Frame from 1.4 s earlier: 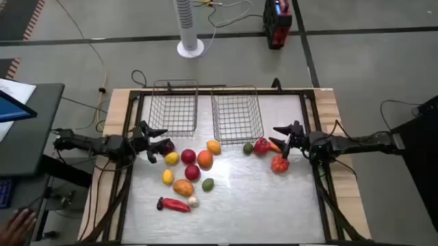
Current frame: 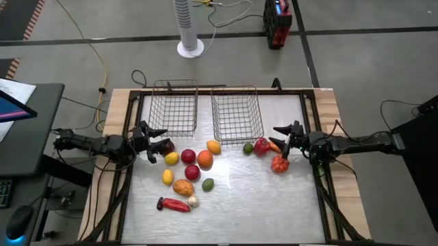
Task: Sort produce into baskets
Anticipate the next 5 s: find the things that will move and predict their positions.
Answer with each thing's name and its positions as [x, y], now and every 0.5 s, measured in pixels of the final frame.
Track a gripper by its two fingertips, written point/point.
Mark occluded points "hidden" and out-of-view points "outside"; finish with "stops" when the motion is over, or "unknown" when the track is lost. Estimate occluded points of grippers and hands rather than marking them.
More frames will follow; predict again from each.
robot's left gripper: [168, 132]/[170, 139] [168, 132]/[170, 139] [168, 132]/[170, 139] [168, 132]/[170, 139] [168, 132]/[170, 139] [168, 133]/[170, 139] [169, 135]/[169, 139] [165, 128]/[162, 129] [157, 122]/[152, 123] [155, 121]/[151, 124] [162, 129]/[163, 134]
robot's right gripper: [269, 138]/[274, 129] [269, 138]/[274, 129] [269, 138]/[274, 129] [269, 138]/[274, 129] [269, 138]/[274, 128] [269, 138]/[274, 129] [269, 138]/[274, 129] [272, 130]/[274, 125] [274, 124]/[273, 126] [271, 125]/[274, 123] [270, 141]/[280, 136]

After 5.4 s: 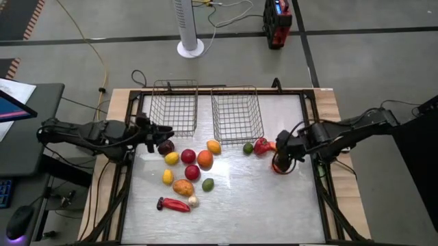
small orange pumpkin: [280, 163] [280, 163] hidden hidden [249, 156] [238, 127] [239, 114] [240, 114] [241, 113] [235, 118] [235, 118]
robot's left gripper: [173, 128]/[175, 132] [174, 124]/[176, 128] [170, 116]/[176, 126] [169, 114]/[174, 123] [163, 107]/[167, 116] [163, 108]/[167, 116] [165, 111]/[169, 120] [165, 112]/[169, 121] [167, 114]/[170, 124] stops
robot's right gripper: [279, 161]/[288, 152] [282, 167]/[291, 153] [279, 170]/[286, 155] [276, 172]/[283, 157] [257, 171]/[262, 157] [234, 131]/[243, 118] [236, 121]/[247, 109] [238, 124]/[247, 111] [239, 120]/[249, 108] [234, 124]/[242, 112] [234, 125]/[242, 114]

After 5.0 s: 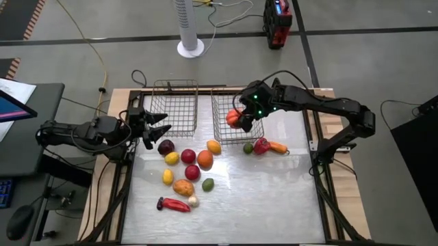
small orange pumpkin: [235, 118] [240, 118] [240, 117] [241, 115] [241, 114] [236, 111] [231, 108] [229, 111] stops
robot's left gripper: [168, 115]/[171, 125] [168, 116]/[172, 126] [170, 115]/[175, 125] [196, 114]/[202, 122] [221, 106]/[228, 113] [222, 107]/[231, 113] [217, 103]/[225, 110] [201, 106]/[207, 116] [189, 113]/[195, 122] [182, 110]/[189, 118] [182, 109]/[189, 118]
robot's right gripper: [234, 125]/[242, 114] [239, 126]/[247, 114] [241, 122]/[250, 109] [240, 122]/[248, 108] [240, 123]/[247, 107] [234, 123]/[240, 105] [243, 129]/[250, 111] [261, 146]/[271, 134] [265, 153]/[274, 143] [264, 149]/[273, 142] [262, 141]/[270, 137]

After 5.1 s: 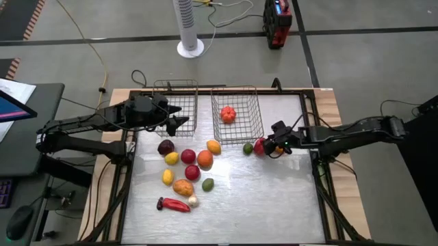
red bell pepper: [261, 146] [261, 148] [258, 153] [248, 140] [248, 130] [243, 110] stops
green lime: [248, 148] [248, 148] [244, 149] [248, 150] [248, 150] [249, 149] [250, 149] [250, 149] [247, 149] [244, 151] [242, 156]
robot's right gripper: [260, 141]/[268, 137] [260, 143]/[262, 141] [258, 151]/[259, 151] [249, 128]/[250, 127] [249, 115]/[251, 114] [251, 135]/[256, 129] [253, 154]/[261, 147] [247, 162]/[258, 153] [241, 154]/[253, 146] [240, 152]/[250, 147] [239, 159]/[245, 154]

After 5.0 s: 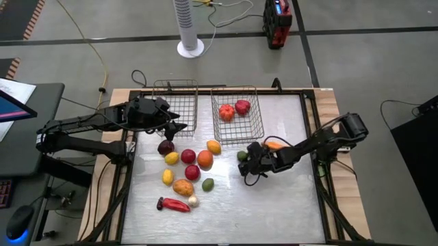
green lime: [242, 156] [227, 141] [221, 135] [220, 134] [220, 134] [216, 132] hidden hidden [184, 132] stops
robot's left gripper: [180, 116]/[187, 125] [191, 125]/[193, 138] [211, 125]/[212, 142] [223, 128]/[223, 143] [222, 130]/[223, 140] [221, 129]/[222, 139] [190, 111]/[193, 120] [172, 109]/[181, 118] [176, 116]/[184, 128] [182, 112]/[190, 123] [179, 108]/[187, 119]
robot's right gripper: [239, 159]/[245, 154] [225, 146]/[229, 140] [220, 136]/[223, 132] [221, 137]/[223, 134] [220, 136]/[223, 133] [219, 133]/[223, 129] [228, 128]/[234, 123] [231, 132]/[237, 126] [265, 151]/[273, 141] [278, 153]/[289, 143] [273, 155]/[282, 145]

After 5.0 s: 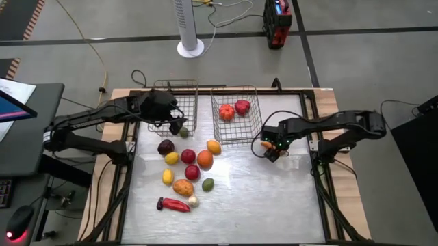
orange carrot: [274, 148] [268, 150] [245, 147] [232, 118] [231, 130] stops
brown potato: [183, 187] [183, 187] [183, 187] [183, 187] [183, 187] [183, 187] hidden hidden hidden [214, 156] [223, 139]
robot's left gripper: [179, 108]/[187, 119] [176, 107]/[185, 118] [178, 103]/[187, 114] [187, 119]/[192, 130] [181, 162]/[183, 174] [180, 184]/[183, 199] [182, 179]/[184, 195] [183, 180]/[184, 191] [184, 181]/[185, 190] [198, 167]/[199, 177] [219, 132]/[222, 141]
robot's right gripper: [273, 155]/[282, 145] [276, 160]/[280, 155] [247, 155]/[250, 150] [232, 119]/[239, 113] [237, 117]/[244, 109] [250, 126]/[256, 114] [252, 132]/[257, 120] stops

